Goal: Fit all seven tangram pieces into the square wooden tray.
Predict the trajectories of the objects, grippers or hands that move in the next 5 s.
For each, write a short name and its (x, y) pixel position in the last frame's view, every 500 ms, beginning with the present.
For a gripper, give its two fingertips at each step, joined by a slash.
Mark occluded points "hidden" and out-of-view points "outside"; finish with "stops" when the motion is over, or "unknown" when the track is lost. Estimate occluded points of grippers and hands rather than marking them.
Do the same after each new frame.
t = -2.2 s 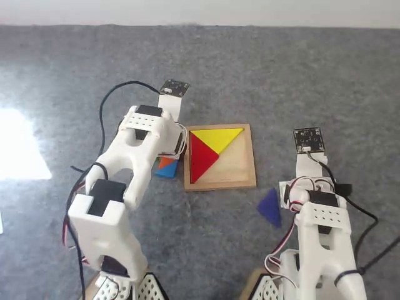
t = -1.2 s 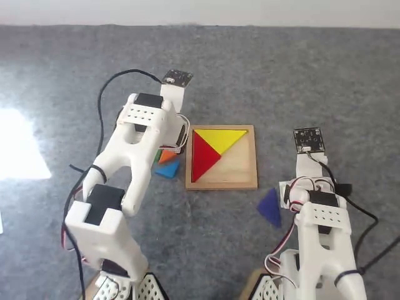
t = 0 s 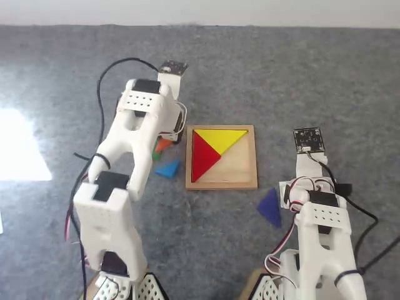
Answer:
orange parallelogram: (166, 140) hidden (237, 146) (238, 147) (238, 147) (237, 147) stops
left gripper: (158, 136)/(176, 141) (204, 139)/(219, 147) (225, 141)/(241, 150) (229, 141)/(247, 149) (218, 133)/(236, 139) (223, 136)/(241, 143) (228, 134)/(246, 141) (215, 126)/(232, 133) (198, 140)/(214, 147) (198, 154)/(213, 162) (208, 159)/(223, 167)

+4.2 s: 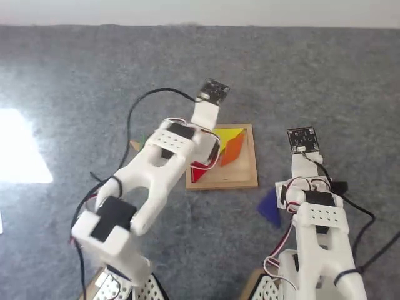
orange parallelogram: (233, 149) (234, 148) (236, 148) (238, 148) hidden hidden (241, 145) stops
left gripper: (192, 151)/(208, 159) (202, 156)/(217, 164) (211, 160)/(226, 170) (221, 165)/(236, 175) (227, 159)/(241, 169) (226, 151)/(240, 161) (176, 139)/(192, 145) (130, 148)/(152, 151) (131, 147)/(154, 149) (127, 146)/(146, 146) (129, 147)/(145, 145)

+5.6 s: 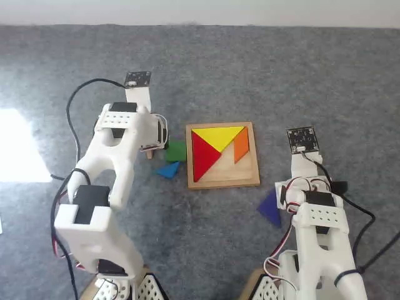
small tan triangle: (149, 147) (150, 143) hidden hidden hidden hidden hidden hidden hidden hidden (230, 152)
left gripper: (144, 146)/(159, 146) (144, 142)/(159, 142) (196, 144)/(209, 148) (217, 151)/(230, 156) (222, 152)/(236, 158) (225, 154)/(239, 161) (228, 158)/(241, 165) (231, 162)/(244, 170) (227, 157)/(239, 165) (217, 146)/(230, 154) (208, 136)/(221, 143)

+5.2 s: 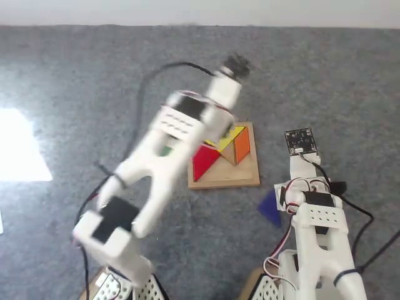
large red triangle: (203, 155) (204, 155) (204, 155) (204, 154) (208, 155) (212, 156) stops
large yellow triangle: (219, 136) (220, 136) (220, 136) (221, 136) (225, 137) (228, 137) stops
orange parallelogram: (242, 146) (243, 146) (244, 146) (244, 146) (247, 146) (251, 146) stops
small tan triangle: (230, 152) (231, 152) (231, 152) (232, 152) (235, 153) (239, 154) stops
left gripper: (204, 132)/(217, 139) (192, 136)/(208, 142) (180, 139)/(198, 145) (168, 143)/(189, 148) (167, 147)/(190, 151) (167, 152)/(191, 154) (167, 145)/(188, 148) (165, 146)/(188, 152) (167, 148)/(189, 154) (169, 147)/(191, 155) (170, 146)/(192, 156)

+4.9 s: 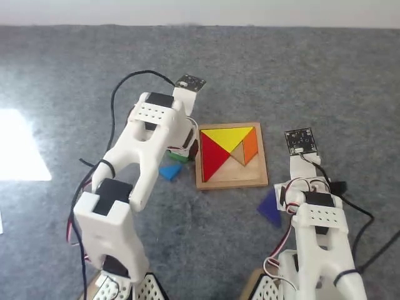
green square: (180, 152) (182, 149) (184, 145) (183, 143) (182, 142) (176, 140) (173, 141) (173, 142) (174, 141) (175, 141) hidden
left gripper: (170, 147)/(193, 156) (169, 144)/(190, 153) (167, 141)/(187, 149) (168, 139)/(189, 147) (170, 137)/(194, 146) (166, 137)/(188, 146) (163, 139)/(183, 149) (163, 139)/(183, 148) (165, 140)/(186, 150) (166, 141)/(187, 153) (186, 151)/(203, 163)

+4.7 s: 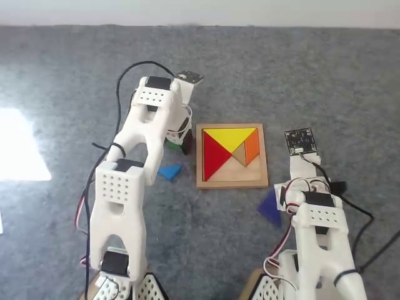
green square: (176, 141) hidden hidden hidden hidden hidden (229, 168) stops
left gripper: (167, 141)/(186, 152) (199, 158)/(215, 171) (218, 169)/(233, 183) (223, 169)/(239, 182) (223, 166)/(240, 183) (222, 167)/(241, 188) (216, 159)/(235, 178) (198, 143)/(221, 156) (168, 155)/(186, 170) (147, 166)/(159, 184) (157, 172)/(162, 197)

